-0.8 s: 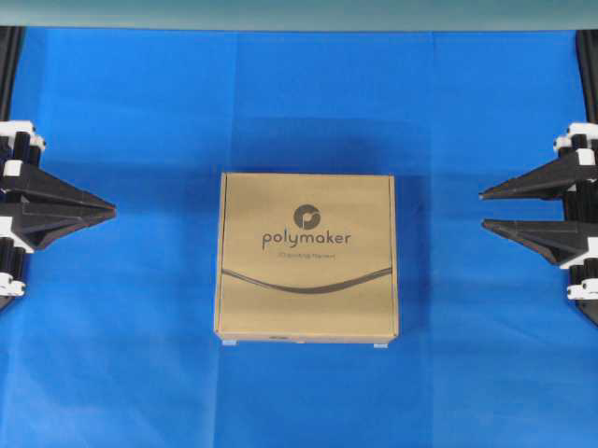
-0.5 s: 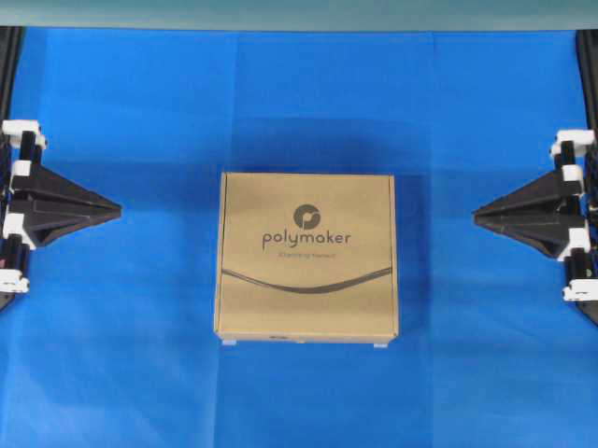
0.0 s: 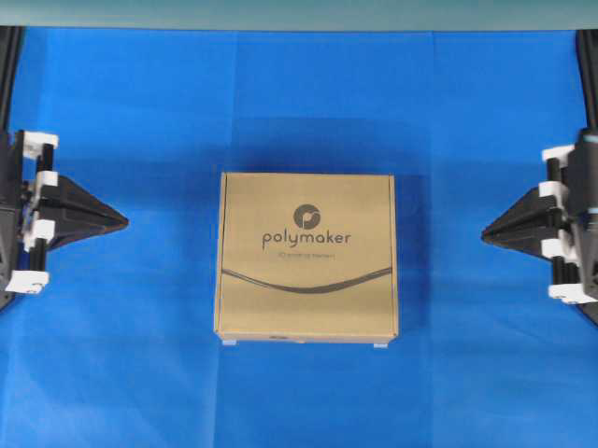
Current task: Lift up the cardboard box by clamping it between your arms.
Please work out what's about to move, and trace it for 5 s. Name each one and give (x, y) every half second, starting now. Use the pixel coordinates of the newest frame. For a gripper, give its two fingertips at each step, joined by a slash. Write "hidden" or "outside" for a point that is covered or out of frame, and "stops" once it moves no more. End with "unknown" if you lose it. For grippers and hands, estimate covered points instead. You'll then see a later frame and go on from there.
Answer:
brown Polymaker cardboard box: (306, 257) (306, 257) (306, 257) (306, 257) (306, 257) (307, 257) (308, 257) (311, 245) (314, 227) (318, 209) (325, 200)
left gripper: (127, 219)/(127, 225) (135, 217)/(136, 245) (143, 216)/(145, 265) (184, 220)/(186, 269) (208, 225)/(211, 272) (213, 226)/(215, 272) (219, 227)/(219, 273) (216, 212)/(214, 262) (206, 186)/(203, 243) (197, 161)/(193, 224) (198, 148)/(194, 214)
right gripper: (481, 233)/(481, 239) (481, 226)/(480, 253) (479, 220)/(477, 267) (438, 228)/(439, 275) (401, 230)/(401, 275) (398, 231)/(399, 277) (395, 233)/(397, 278) (406, 219)/(408, 269) (424, 195)/(427, 252) (442, 171)/(446, 235) (454, 159)/(460, 226)

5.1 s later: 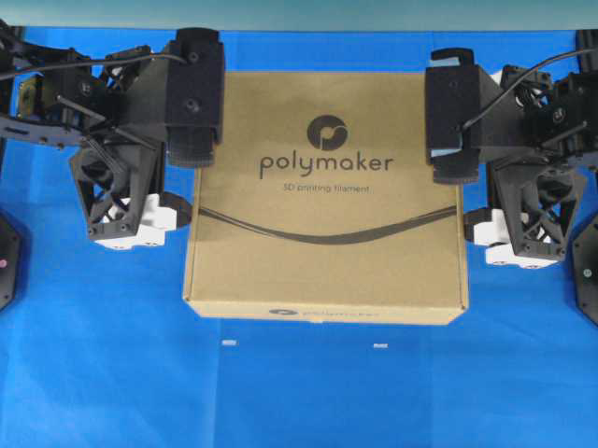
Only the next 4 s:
brown Polymaker cardboard box: (326, 199) (324, 204) (317, 221) (311, 239) (307, 250) (305, 255) (309, 255) stops
left gripper: (199, 147)/(194, 214) (205, 153)/(200, 216) (211, 178)/(207, 234) (217, 203)/(214, 252) (220, 219)/(217, 265) (220, 226)/(218, 272) (222, 225)/(221, 269) (202, 220)/(202, 265) (167, 216)/(170, 263)
right gripper: (456, 158)/(462, 225) (448, 168)/(450, 231) (428, 190)/(430, 246) (408, 213)/(410, 262) (397, 226)/(398, 271) (393, 232)/(394, 277) (399, 235)/(400, 280) (422, 233)/(422, 280) (451, 231)/(451, 278)

